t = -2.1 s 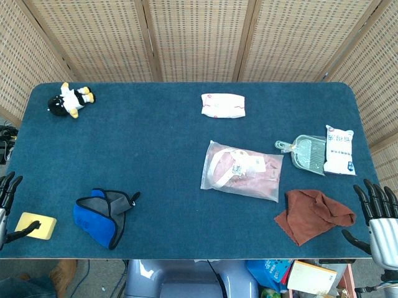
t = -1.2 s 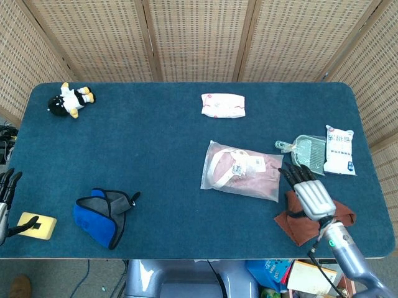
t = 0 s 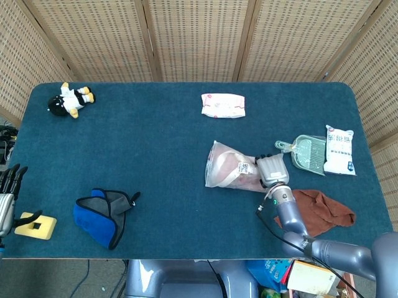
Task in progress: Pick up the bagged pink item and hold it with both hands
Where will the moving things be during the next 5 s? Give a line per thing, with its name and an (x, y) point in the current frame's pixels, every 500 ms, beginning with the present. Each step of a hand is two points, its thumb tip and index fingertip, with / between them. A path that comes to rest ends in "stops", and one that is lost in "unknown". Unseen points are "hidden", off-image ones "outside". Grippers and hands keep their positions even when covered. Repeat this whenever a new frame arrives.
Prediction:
translucent plastic bag: (242, 168) (225, 166) (194, 170) (172, 171) (167, 169) (166, 169) (169, 169) (173, 169) (181, 165) (189, 160) (192, 160)
pink garment with white ribbon: (242, 169) (226, 167) (195, 170) (173, 171) (169, 169) (168, 169) (170, 170) (174, 169) (181, 165) (189, 160) (191, 160)
left robot hand: (42, 212)/(27, 167) (52, 191)/(42, 145) (83, 172)/(80, 134) (115, 167)/(121, 139) (132, 173)/(142, 145) (143, 169)/(152, 149) (150, 167)/(158, 152) (155, 164)/(162, 150) (161, 159)/(168, 144) (166, 156)/(174, 138) (167, 156)/(174, 138)
right robot hand: (261, 183)/(256, 159) (248, 178)/(246, 164) (219, 178)/(213, 160) (198, 178)/(190, 160) (193, 178)/(186, 158) (191, 178)/(185, 159) (192, 179)/(186, 160) (202, 183)/(191, 155) (232, 186)/(215, 145) (258, 188)/(243, 155) (259, 202)/(241, 181)

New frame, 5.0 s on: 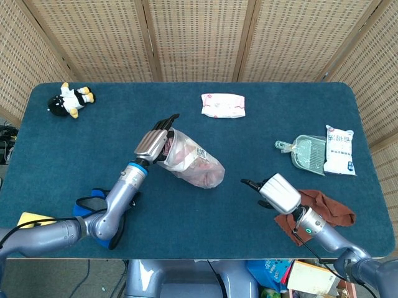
translucent plastic bag: (192, 160) (192, 160) (192, 159) (192, 160) (192, 160) (193, 160) (193, 161) (192, 160) (195, 159) (216, 157) (239, 158)
pink garment with white ribbon: (191, 160) (192, 160) (191, 159) (192, 160) (192, 160) (192, 160) (192, 160) (190, 160) (183, 154) (149, 137) (107, 127)
left robot hand: (167, 156)/(174, 138) (167, 156)/(174, 138) (167, 155)/(173, 138) (168, 155)/(174, 138) (168, 156)/(174, 138) (168, 156)/(175, 139) (169, 156)/(175, 139) (167, 155)/(173, 138) (157, 151)/(165, 131) (121, 136)/(130, 114) (77, 136)/(79, 109)
right robot hand: (259, 202)/(241, 181) (243, 200)/(225, 180) (226, 194)/(213, 180) (221, 191)/(208, 178) (220, 189)/(209, 179) (220, 186)/(214, 178) (220, 185)/(215, 180) (218, 185)/(213, 181) (226, 184)/(222, 178) (250, 177)/(246, 171) (277, 177)/(274, 167)

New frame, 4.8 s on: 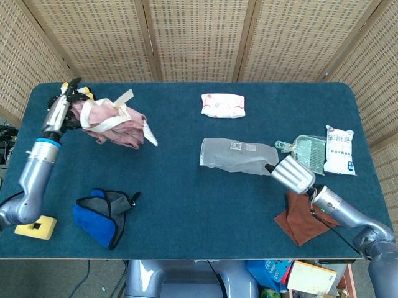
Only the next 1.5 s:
translucent plastic bag: (239, 156) (240, 161) (240, 165) (241, 169)
pink garment with white ribbon: (110, 122) (103, 135) (97, 149) (90, 163)
left robot hand: (83, 124)/(90, 100) (67, 154)/(63, 123) (51, 184)/(36, 146) (35, 214)/(9, 169)
right robot hand: (270, 171)/(266, 166) (286, 186)/(286, 168) (303, 200)/(307, 170) (320, 215)/(328, 172)

